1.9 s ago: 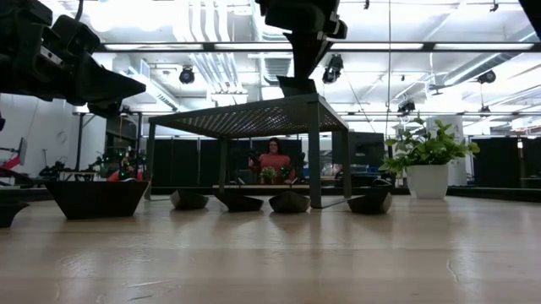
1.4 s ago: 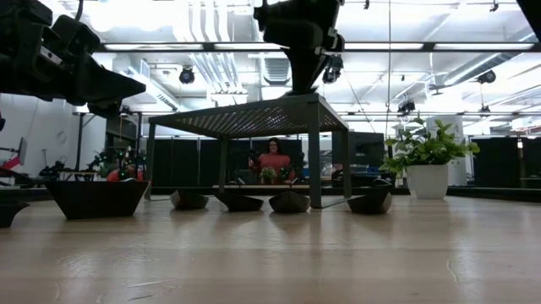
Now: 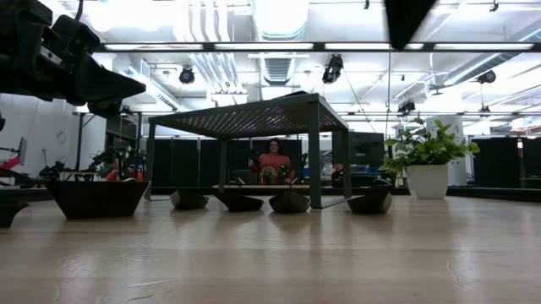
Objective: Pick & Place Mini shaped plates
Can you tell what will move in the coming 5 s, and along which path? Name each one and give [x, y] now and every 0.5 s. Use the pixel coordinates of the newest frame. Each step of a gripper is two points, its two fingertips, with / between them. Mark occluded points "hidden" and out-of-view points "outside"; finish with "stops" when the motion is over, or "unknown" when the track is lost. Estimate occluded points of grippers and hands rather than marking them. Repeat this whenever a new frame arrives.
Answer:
black square mini plate: hidden hidden hidden hidden hidden hidden hidden [427, 147] [354, 92] [296, 50] [298, 65]
robot's right gripper: [398, 50]/[403, 51] outside outside outside outside outside outside [422, 141]/[422, 141] [324, 59]/[324, 59] [294, 46]/[294, 46] [296, 64]/[296, 64]

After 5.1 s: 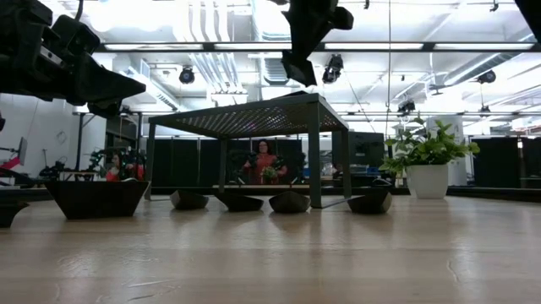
black square mini plate: [298, 68] [298, 75] [298, 83] [298, 96] stops
robot's right gripper: [295, 67]/[295, 67] [298, 78]/[298, 78] [296, 80]/[296, 80] [294, 80]/[296, 80] [290, 74]/[293, 75] [282, 44]/[284, 46] [303, 28]/[304, 29] [367, 98]/[368, 98] [387, 118]/[391, 120] [404, 168]/[408, 171] [388, 190]/[399, 197]

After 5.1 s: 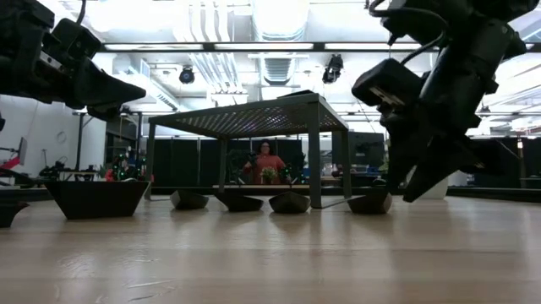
black teardrop mini plate: [370, 203] [370, 203] [370, 204] [368, 205] [351, 187] [320, 143] [293, 105] [266, 66] [247, 66] [238, 86] [241, 98]
robot's right gripper: [387, 191]/[401, 200] [381, 190]/[396, 200] [378, 202]/[392, 211] [379, 207]/[389, 213] [377, 203]/[377, 204] [308, 117]/[308, 117] [267, 33]/[267, 33] [264, 47]/[264, 47] [246, 62]/[246, 62] [251, 91]/[251, 91] [254, 104]/[254, 104]

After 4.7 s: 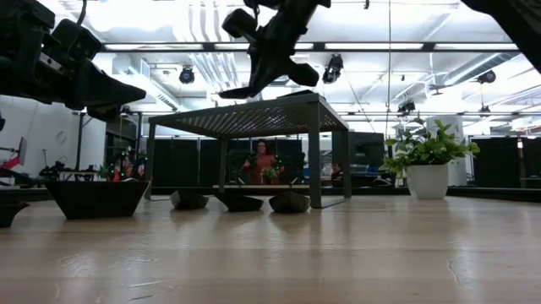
black teardrop mini plate: [236, 93] [244, 101] stops
robot's right gripper: [249, 96]/[249, 96] [255, 105]/[255, 105] [251, 103]/[255, 106] [249, 79]/[257, 84] [247, 42]/[254, 49] [254, 35]/[263, 43] [280, 124]/[292, 130] [312, 194]/[322, 199] [292, 185]/[301, 192] [286, 184]/[294, 193] [294, 197]/[302, 205]

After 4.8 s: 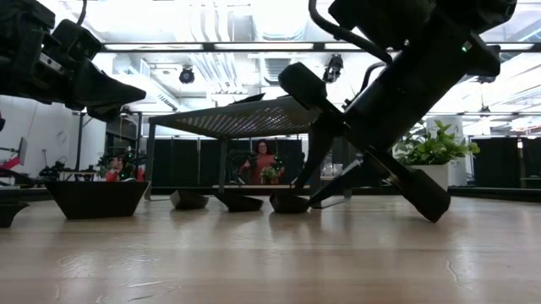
black teardrop mini plate: [289, 203] [288, 203] [287, 203] [283, 198] [271, 175] [273, 111] [284, 18] [264, 33] [244, 49] [233, 64] [236, 77]
robot's right gripper: [292, 194]/[300, 202] [293, 196]/[300, 203] [289, 191]/[296, 199] [290, 199]/[295, 204] [291, 199]/[291, 200] [286, 106]/[286, 106] [303, 24]/[303, 24] [280, 15]/[280, 15] [247, 41]/[247, 41] [247, 71]/[247, 71] [249, 80]/[249, 80]

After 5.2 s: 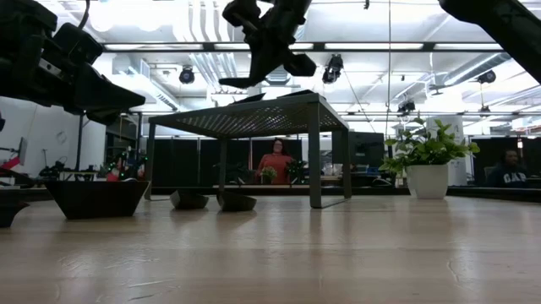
black teardrop mini plate: [237, 83] [239, 90] [241, 97] [242, 101] [242, 101] [242, 101] [242, 101] [242, 101] [242, 101] hidden hidden
robot's right gripper: [250, 84]/[250, 84] [253, 94]/[253, 94] [251, 96]/[251, 96] [244, 87]/[251, 92] [234, 62]/[241, 68] [224, 27]/[230, 33] [228, 70]/[244, 78] [229, 163]/[240, 168] [236, 173]/[241, 175] [204, 171]/[211, 175] [214, 175]/[237, 190]

